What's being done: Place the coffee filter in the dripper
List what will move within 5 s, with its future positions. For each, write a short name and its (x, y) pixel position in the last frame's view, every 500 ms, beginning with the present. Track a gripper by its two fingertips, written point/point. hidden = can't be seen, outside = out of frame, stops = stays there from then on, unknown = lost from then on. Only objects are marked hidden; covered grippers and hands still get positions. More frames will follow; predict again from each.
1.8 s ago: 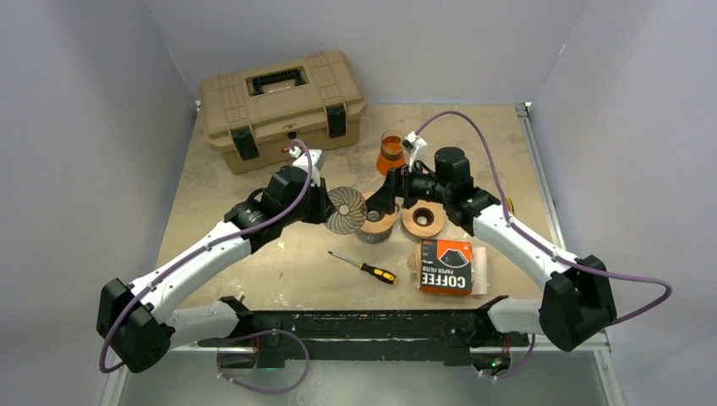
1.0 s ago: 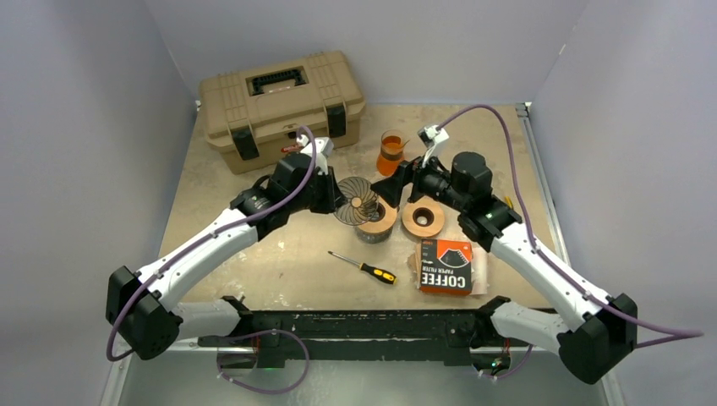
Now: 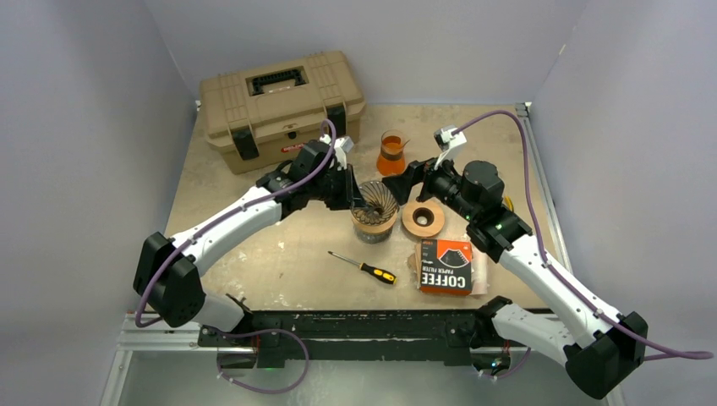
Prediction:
robot's left gripper: (365, 205)/(367, 205) (368, 207)/(370, 207) (364, 203)/(366, 203) (362, 203)/(364, 202) (360, 202)/(367, 202) (352, 199)/(370, 198) (345, 197)/(367, 196) (338, 193)/(361, 193) (339, 192)/(362, 193) (342, 189)/(362, 191) (345, 189)/(363, 190)
robot's right gripper: (384, 177)/(411, 165) (388, 174)/(417, 164) (388, 176)/(416, 166) (387, 177)/(415, 167) (387, 177)/(415, 167) (384, 182)/(409, 174) (389, 187)/(409, 181) (388, 189)/(407, 182) (387, 190)/(406, 183) (385, 194)/(403, 187) (385, 194)/(402, 189)

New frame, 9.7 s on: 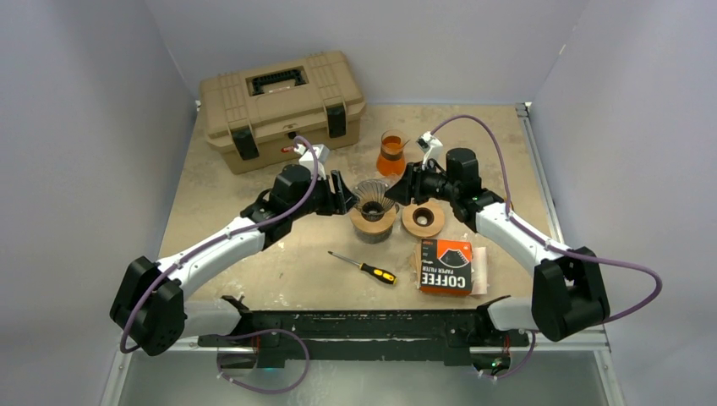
robot's left gripper: (341, 198)/(357, 199) (342, 198)/(358, 199) (339, 192)/(359, 193) (338, 189)/(361, 191) (343, 191)/(367, 193) (345, 193)/(366, 195) (345, 201)/(362, 202) (343, 195)/(363, 197) (323, 185)/(345, 188) (297, 196)/(324, 196) (302, 206)/(330, 205)
robot's right gripper: (386, 193)/(395, 190) (386, 194)/(396, 190) (386, 192)/(397, 188) (385, 192)/(398, 187) (384, 193)/(397, 188) (385, 193)/(395, 189) (386, 193)/(395, 190) (388, 189)/(399, 185) (405, 187)/(420, 183) (422, 203)/(436, 206) (439, 213)/(466, 231)

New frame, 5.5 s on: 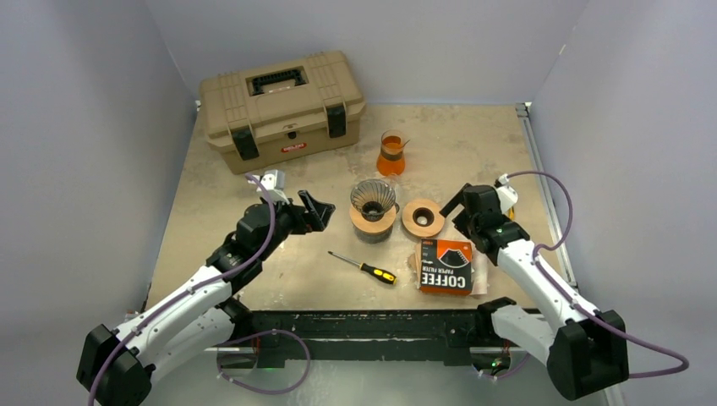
orange and black coffee filter box: (447, 267) (444, 270) (441, 272) (437, 275) (431, 281) (429, 285) (428, 286) (427, 287) (423, 291) stops
yellow and black screwdriver: (366, 269) (366, 269) (366, 269) (366, 269) (366, 269) (366, 270) (366, 270) (366, 271) (364, 279) (348, 293) (348, 293)
brown paper coffee filter: (427, 266) (424, 268) (421, 270) (417, 272) (413, 276) (411, 278) (410, 280) (409, 281) (404, 288) (399, 294) (399, 294)
robot's left gripper: (306, 206)/(332, 205) (308, 206)/(334, 205) (312, 209)/(338, 209) (315, 212)/(340, 214) (318, 224)/(340, 226) (322, 238)/(341, 239) (335, 250)/(355, 253) (340, 248)/(362, 253) (342, 245)/(365, 250) (348, 247)/(368, 251) (359, 264)/(373, 266)
robot's right gripper: (447, 209)/(471, 229) (448, 210)/(472, 230) (435, 220)/(457, 236) (431, 226)/(449, 239) (417, 235)/(433, 246) (405, 238)/(423, 249) (422, 228)/(446, 244) (427, 243)/(452, 261) (413, 243)/(435, 260) (414, 233)/(437, 250) (417, 225)/(441, 239)

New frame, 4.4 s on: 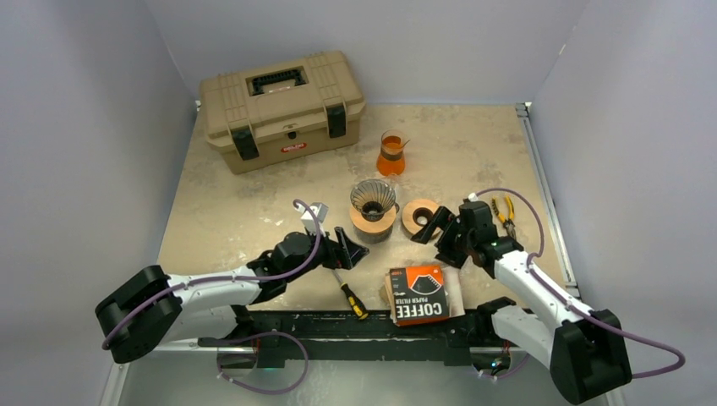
robot's left gripper: (347, 245)/(367, 249) (355, 261)/(371, 263) (375, 275)/(385, 277) (386, 274)/(396, 278) (385, 275)/(395, 278) (383, 275)/(392, 276) (383, 279)/(389, 279) (384, 276)/(389, 276) (385, 278)/(390, 277) (390, 276)/(390, 276) (382, 272)/(382, 272)
robot's right gripper: (413, 238)/(435, 255) (417, 226)/(441, 240) (415, 223)/(439, 235) (406, 225)/(428, 235) (409, 223)/(431, 229) stops

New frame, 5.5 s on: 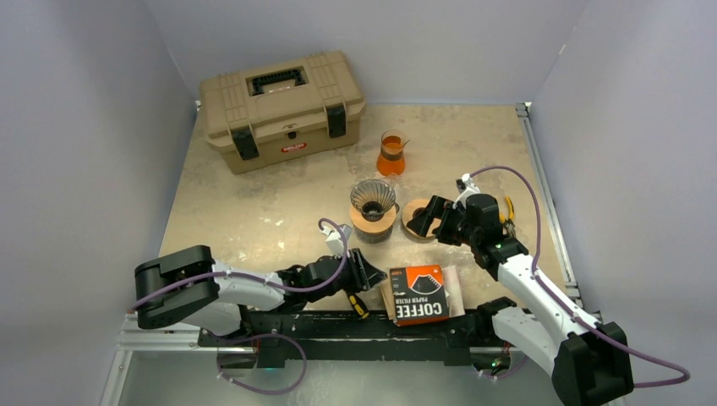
brown paper coffee filter: (398, 293) (398, 293) (398, 293) (398, 293) (398, 293) (397, 293) (392, 291) (380, 287) (361, 266) (339, 243) (343, 237)
robot's left gripper: (379, 274)/(386, 274) (385, 276)/(392, 276) (383, 276)/(392, 276) (380, 275)/(391, 274) (380, 275)/(390, 274) (382, 275)/(383, 275) (378, 271)/(379, 271) (362, 266)/(363, 266) (348, 249)/(349, 249) (336, 225)/(337, 225) (348, 217)/(349, 218)
robot's right gripper: (408, 223)/(432, 230) (409, 223)/(432, 230) (409, 223)/(432, 229) (409, 223)/(432, 229) (409, 223)/(432, 229) (409, 223)/(432, 229) (409, 223)/(433, 229) (410, 222)/(433, 228) (411, 212)/(436, 213) (409, 209)/(433, 207) (407, 211)/(429, 208)

